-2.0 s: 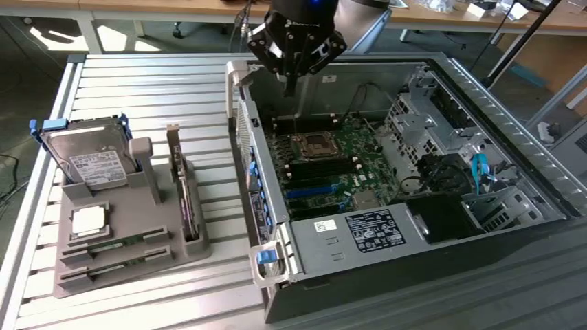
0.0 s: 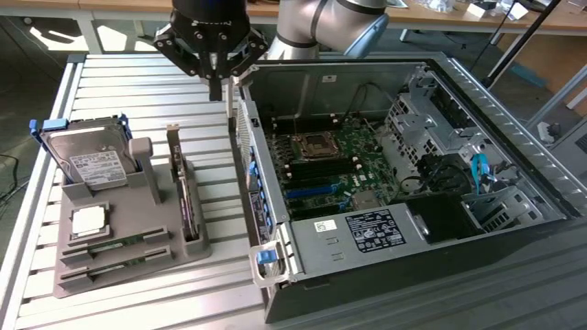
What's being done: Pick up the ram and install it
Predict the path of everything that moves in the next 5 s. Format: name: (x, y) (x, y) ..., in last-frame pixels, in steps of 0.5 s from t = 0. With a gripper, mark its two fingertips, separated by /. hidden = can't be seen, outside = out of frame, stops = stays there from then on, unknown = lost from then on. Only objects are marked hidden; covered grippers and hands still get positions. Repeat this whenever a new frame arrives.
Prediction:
gripper: (215, 91)/(214, 91) (196, 92)/(195, 92) (176, 93)/(176, 93) (156, 94)/(156, 94) (131, 96)/(130, 96) (130, 97)/(129, 97) (130, 102)/(129, 102) (129, 111)/(128, 111) (128, 120)/(128, 120) (128, 131)/(127, 131) (127, 143)/(126, 143)

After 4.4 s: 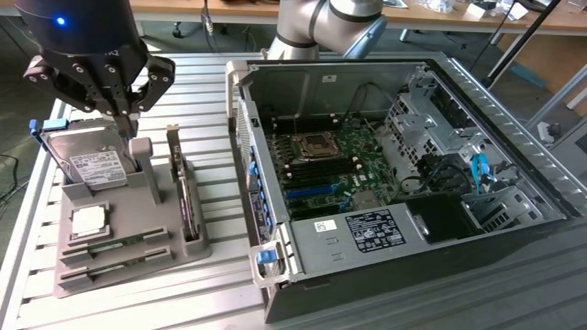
gripper: (128, 128)/(127, 129) (127, 141)/(127, 141) (126, 154)/(126, 154) (125, 167)/(125, 168) (125, 177)/(124, 177) (125, 178)/(124, 178) (125, 178)/(124, 178) (126, 180)/(125, 180) (127, 182)/(126, 183) (128, 186)/(127, 186) (130, 190)/(129, 190)

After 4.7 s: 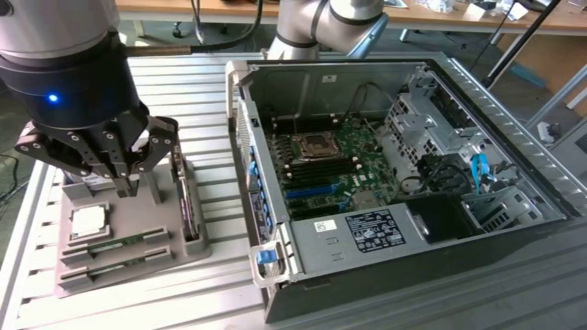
gripper: (129, 188)/(128, 188) (130, 192)/(130, 192) (132, 196)/(131, 196) stops

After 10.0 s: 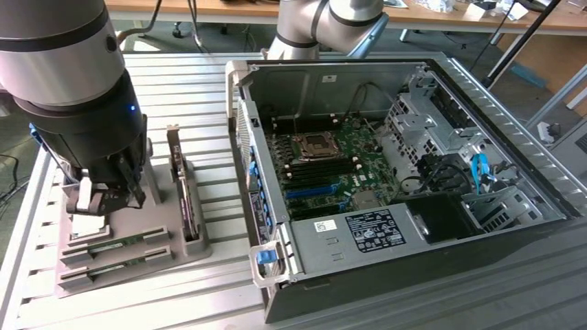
gripper: (133, 198)/(133, 199) (133, 199)/(133, 199) (132, 199)/(132, 199) (132, 199)/(132, 199) (132, 199)/(132, 200) (132, 199)/(132, 200) (132, 199)/(132, 200) (133, 202)/(133, 203) (133, 206)/(133, 207) (131, 212)/(131, 212) (127, 217)/(127, 217)

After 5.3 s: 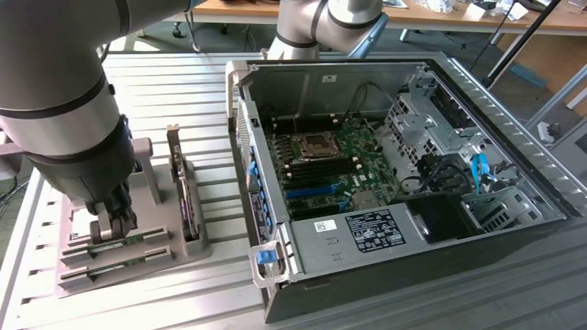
gripper: (125, 222)/(125, 222) (124, 235)/(124, 236) (122, 246)/(122, 246) (119, 257)/(119, 257) (119, 263)/(119, 264) (121, 266)/(121, 267) (121, 268)/(121, 268) (123, 266)/(123, 266) (123, 264)/(123, 264) (123, 263)/(123, 266) (122, 255)/(124, 273)

